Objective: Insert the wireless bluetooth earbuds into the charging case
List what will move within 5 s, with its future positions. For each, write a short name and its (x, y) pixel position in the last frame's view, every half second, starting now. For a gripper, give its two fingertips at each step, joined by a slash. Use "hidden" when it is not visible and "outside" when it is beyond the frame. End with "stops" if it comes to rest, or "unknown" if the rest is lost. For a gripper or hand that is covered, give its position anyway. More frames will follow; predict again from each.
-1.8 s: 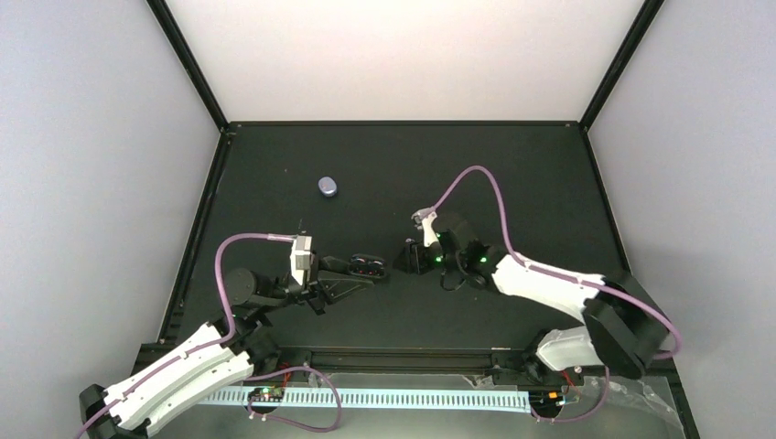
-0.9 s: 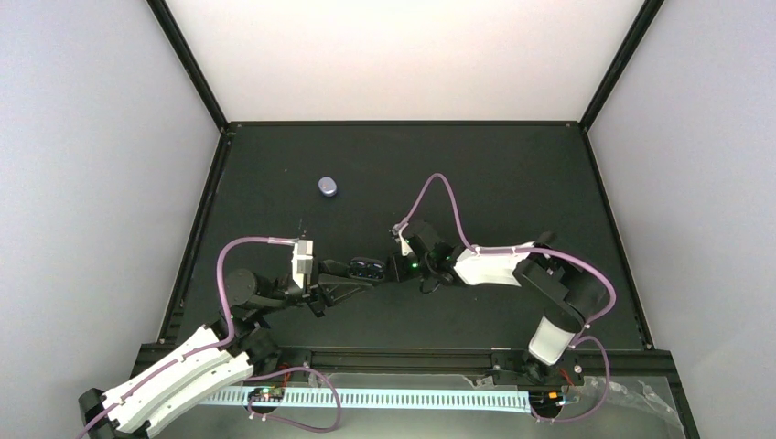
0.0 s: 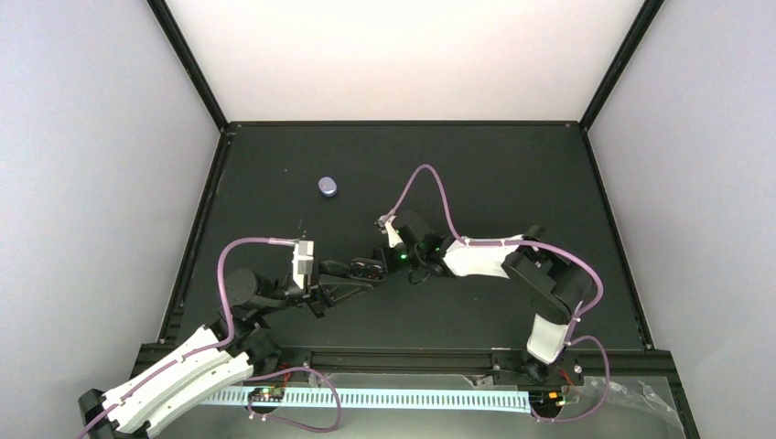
black earbud: hidden hidden hidden hidden hidden hidden hidden hidden hidden (403, 249) (430, 248)
right gripper: (372, 256)/(378, 273) (366, 254)/(372, 271) (362, 253)/(368, 270) (363, 253)/(369, 269) (367, 253)/(373, 270) (375, 256)/(381, 272) (381, 260)/(385, 274) (384, 264)/(387, 273) (383, 264)/(386, 272) (397, 251)/(398, 257) (429, 245)/(429, 250)

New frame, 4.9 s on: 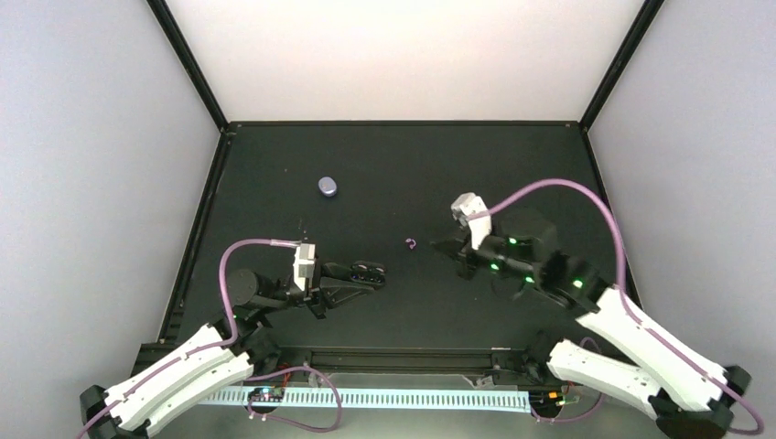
black charging case: (369, 274) (376, 280) (382, 285) (379, 287) (377, 286) (376, 286) (376, 285) (376, 285) (377, 285) (377, 284) (371, 284)
black earbud: (432, 244) (421, 276) (409, 301) (394, 294) (388, 289) (384, 290) (383, 291) (384, 291) (384, 290) (384, 289) (378, 289)
left gripper: (370, 276)/(373, 289) (378, 283)/(380, 295) (384, 288)/(385, 301) (380, 290)/(382, 303) (378, 289)/(381, 302) (377, 289)/(380, 302) (377, 289)/(380, 302) (377, 289)/(380, 302) (378, 288)/(380, 301) (378, 286)/(381, 299) (372, 286)/(374, 300)
right gripper: (430, 241)/(430, 246) (420, 273)/(421, 278) (408, 298)/(410, 303) (393, 291)/(395, 296) (388, 286)/(389, 291) (384, 287)/(386, 292) (383, 289)/(386, 293) (385, 289)/(388, 295) (389, 283)/(393, 295) (396, 267)/(400, 294) (396, 258)/(397, 281)

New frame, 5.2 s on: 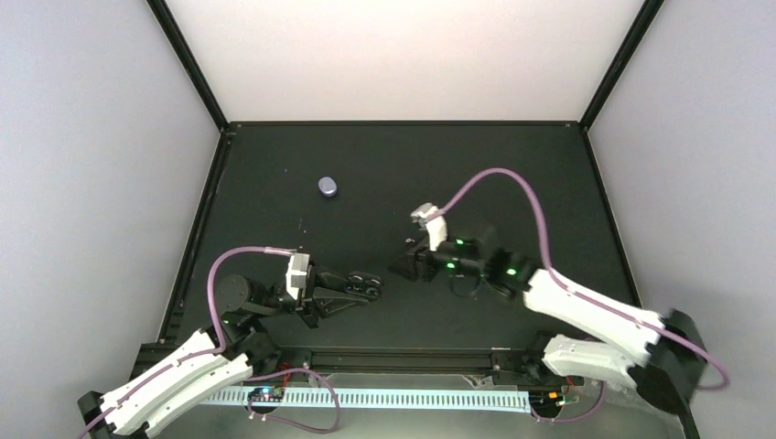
right gripper: (392, 260)/(390, 270) (343, 262)/(346, 272) (314, 260)/(319, 269) (312, 264)/(318, 273) (313, 264)/(319, 273) (314, 266)/(320, 274) (316, 268)/(322, 275) (318, 270)/(324, 276) (380, 274)/(384, 281) (413, 276)/(415, 283) (413, 278)/(416, 284)

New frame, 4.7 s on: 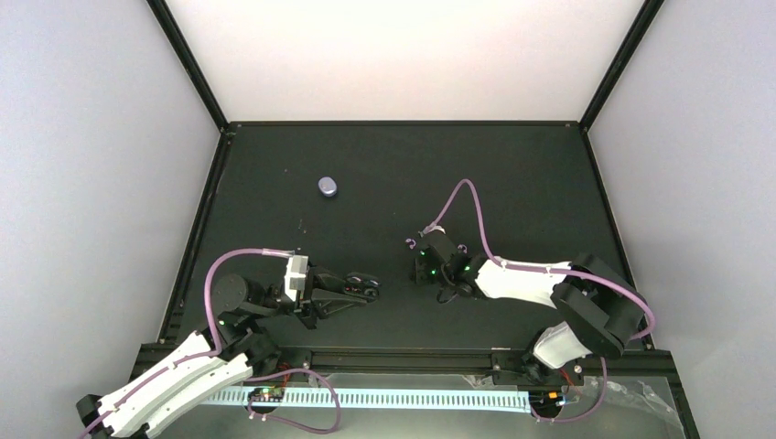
black charging case: (361, 286) (363, 286) (365, 286) (366, 286) (372, 275) (385, 242) (390, 228) (392, 230) (391, 231) (360, 229) (334, 238)
black earbud: (369, 291) (371, 291) (372, 291) (373, 291) (379, 279) (392, 245) (397, 231) (399, 233) (398, 233) (367, 230) (342, 239)
black earbud: hidden hidden hidden hidden hidden (399, 264) (397, 264) (398, 277) (400, 284) stops
left gripper: (364, 289)/(367, 302) (366, 289)/(369, 302) (367, 289)/(371, 302) (367, 289)/(371, 302) (375, 277)/(378, 289) (388, 246)/(392, 256) (393, 232)/(399, 242) (395, 234)/(400, 243) (394, 235)/(399, 243) (366, 232)/(373, 240) (341, 241)/(347, 249)
right gripper: (412, 276)/(415, 283) (414, 278)/(417, 285) (415, 279)/(417, 285) (407, 272)/(409, 278) (401, 265)/(401, 271) (400, 262)/(400, 268) (396, 257)/(396, 264) (396, 252)/(396, 259) (399, 249)/(399, 257) (400, 270)/(401, 278) (390, 274)/(390, 284)

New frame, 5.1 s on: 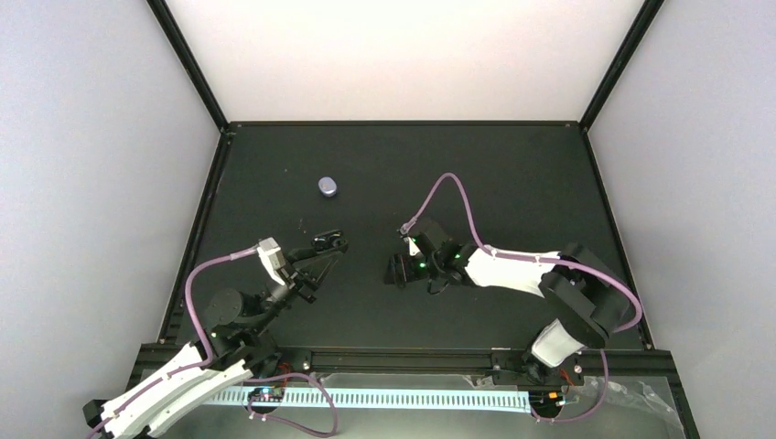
black earbud: (401, 284) hidden hidden hidden hidden (376, 292) (376, 292) (376, 292) hidden hidden (375, 292)
right gripper: (386, 273)/(386, 284) (380, 278)/(380, 289) (384, 280)/(384, 291) (382, 287)/(383, 298) (373, 283)/(374, 292) (363, 278)/(364, 286) (366, 277)/(369, 285) (362, 289)/(372, 294) (363, 295)/(372, 298) (366, 293)/(373, 297) (369, 292)/(376, 296)

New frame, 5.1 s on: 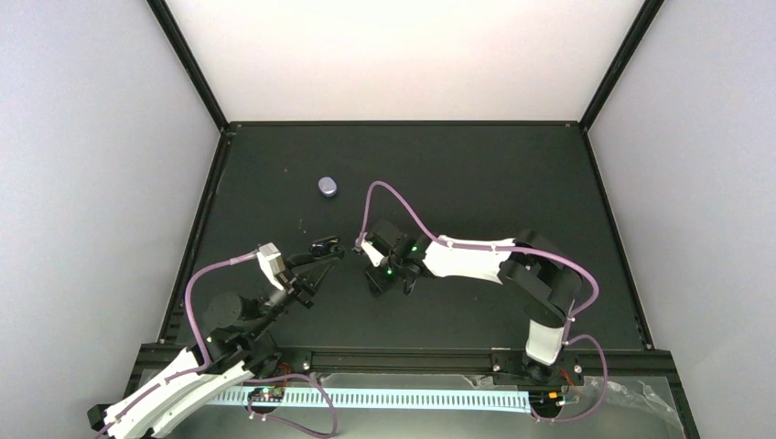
black charging case: (326, 247) (326, 247) (325, 247) (325, 247) (325, 247) (330, 250) (373, 278) (390, 285) stops
black earbud: (333, 249) (333, 249) (332, 249) (332, 249) (332, 249) (337, 251) (380, 282) (397, 290) (397, 297) stops
black earbud: (375, 292) hidden hidden hidden hidden hidden (428, 262) (397, 291) (384, 291) stops
left gripper: (331, 251)/(336, 258) (331, 251)/(337, 258) (331, 251)/(336, 258) (331, 251)/(336, 258) (331, 251)/(336, 258) (335, 253)/(339, 261) (375, 280)/(379, 292) (391, 287)/(393, 299) stops
right gripper: (370, 292)/(377, 296) (359, 298)/(366, 301) (362, 298)/(369, 301) (370, 294)/(376, 297) (375, 291)/(379, 295) (399, 283)/(404, 285) (426, 261)/(427, 265) (396, 288)/(398, 293) (383, 289)/(385, 294) (376, 287)/(378, 292) (373, 287)/(376, 292)

